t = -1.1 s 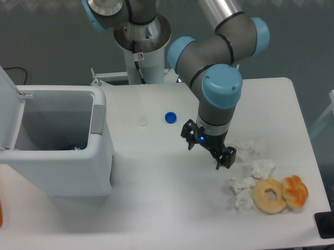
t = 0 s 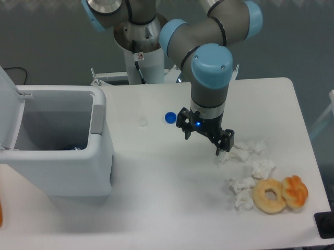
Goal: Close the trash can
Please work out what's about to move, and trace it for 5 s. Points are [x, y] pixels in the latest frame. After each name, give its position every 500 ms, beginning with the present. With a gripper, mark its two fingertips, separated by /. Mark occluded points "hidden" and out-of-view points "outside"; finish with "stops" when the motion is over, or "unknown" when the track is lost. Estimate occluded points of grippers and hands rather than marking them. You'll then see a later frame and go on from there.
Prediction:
white trash can lid: [3, 106] [3, 106] [3, 106] [3, 106] [3, 106] [3, 106] [3, 106] [4, 106] [5, 105] [10, 106] [18, 108]
gripper: [217, 150]/[188, 135] [210, 141]/[175, 134] [159, 116]/[118, 114] [102, 84]/[54, 76] [43, 69]/outside [5, 65]/outside [3, 87]/outside [13, 89]/outside [29, 92]/outside [51, 97]/outside [70, 102]/[21, 97]

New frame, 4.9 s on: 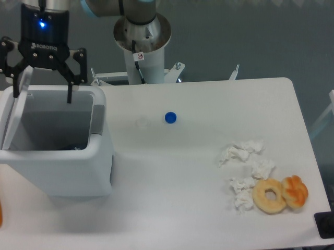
white trash can lid: [16, 107] [26, 113] [33, 116] [38, 117] [41, 118] [44, 119] [46, 119] stops
gripper: [67, 100]/[18, 95] [83, 107]/[37, 104] [97, 111]/[52, 109] [100, 112]/[58, 111] [105, 114]/[64, 113] [111, 116]/[71, 116] [113, 117]/[74, 118] [113, 118]/[75, 119] [114, 120]/[76, 120] [117, 118]/[78, 119] [139, 118]/[98, 119]

